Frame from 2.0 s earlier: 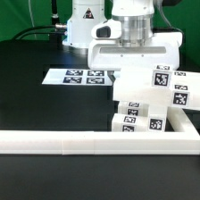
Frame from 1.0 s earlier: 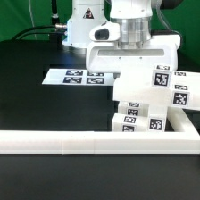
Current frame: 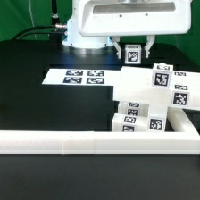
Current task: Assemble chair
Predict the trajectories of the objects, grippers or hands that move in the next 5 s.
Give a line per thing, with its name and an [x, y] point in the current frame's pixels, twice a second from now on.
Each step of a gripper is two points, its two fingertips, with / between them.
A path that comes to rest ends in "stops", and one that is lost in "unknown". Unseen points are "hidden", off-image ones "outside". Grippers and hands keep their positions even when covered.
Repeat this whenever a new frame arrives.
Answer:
white cube chair nut: [133, 54] [153, 47] [160, 50] [164, 55] [166, 57] [168, 57] [169, 58] [170, 59] [162, 60] stops
gripper: [125, 58]/[140, 57] [145, 52]/[162, 51] [153, 55]/[169, 54] [157, 61]/[173, 60] [158, 62]/[174, 61] [159, 62]/[176, 61] [161, 62]/[177, 62] [162, 64]/[178, 64] [156, 68]/[172, 67] [150, 69]/[172, 67] [143, 69]/[179, 67]

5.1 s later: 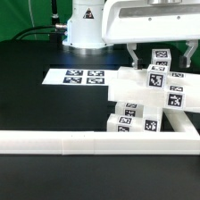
white partly assembled chair: [154, 98] [154, 98] [154, 98] [154, 98] [154, 98] [153, 98] [152, 98] [152, 97] [150, 95] stops
gripper: [142, 67]/[179, 65] [142, 53]/[180, 51] [142, 56]/[178, 54] [146, 59]/[175, 57] [153, 58]/[168, 58] [152, 57]/[168, 58] [156, 57]/[171, 59] [165, 58]/[176, 61] [164, 58]/[181, 62] [155, 59]/[186, 62] [150, 61]/[186, 61]

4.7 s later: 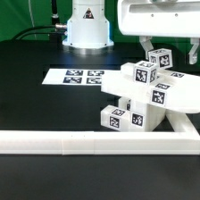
gripper: [154, 59]/[186, 62] [148, 62]/[185, 61] [144, 65]/[180, 61] [151, 64]/[172, 62] [149, 64]/[170, 62] [149, 64]/[171, 62] [149, 63]/[171, 63] [143, 63]/[179, 63] [143, 64]/[178, 61] [150, 63]/[170, 61] [153, 63]/[167, 62]

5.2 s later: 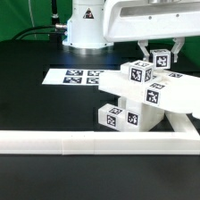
white cube chair nut: [160, 59] [161, 59] [163, 59] [165, 59] [166, 59] [166, 59] [166, 59] [167, 59] stops
white partly assembled chair: [148, 94] [148, 94] [149, 94] [150, 93] [150, 93] [150, 93] [150, 93] [152, 92] [152, 92] [153, 91] [154, 91]
gripper: [153, 63]/[167, 62] [153, 62]/[168, 63] [156, 62]/[168, 64] [158, 61]/[173, 64] [151, 61]/[185, 63] [151, 62]/[188, 62] [150, 65]/[183, 61] [159, 64]/[172, 62] [158, 64]/[173, 63] [160, 64]/[174, 64] [162, 63]/[175, 64]

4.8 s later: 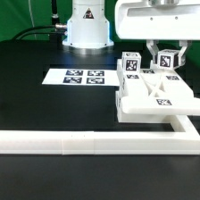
gripper: [162, 63]/[175, 64] [163, 63]/[174, 65] [155, 62]/[183, 66] [152, 63]/[187, 64] [153, 63]/[189, 61] [155, 64]/[184, 61] [163, 63]/[175, 62] [161, 63]/[175, 62] [161, 63]/[176, 62] [162, 62]/[177, 63] [163, 62]/[177, 63]

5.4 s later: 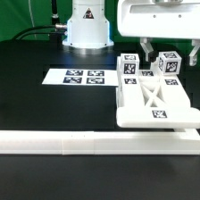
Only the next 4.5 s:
white cube chair nut: [170, 63] [174, 72] [179, 80] [182, 85] [182, 85] [182, 85] [182, 85] [182, 85] [178, 77] [174, 69]
white partly assembled chair: [154, 95] [155, 104] [157, 113] [157, 118] [157, 118] [157, 118] [157, 118] [157, 118] [156, 110] [155, 102]
gripper: [156, 62]/[184, 64] [151, 63]/[188, 62] [149, 55]/[187, 53] [140, 53]/[179, 51] [137, 47]/[178, 44] [133, 47]/[173, 45] [126, 51]/[166, 50] [133, 59]/[171, 58] [128, 62]/[166, 61] [128, 67]/[165, 67]

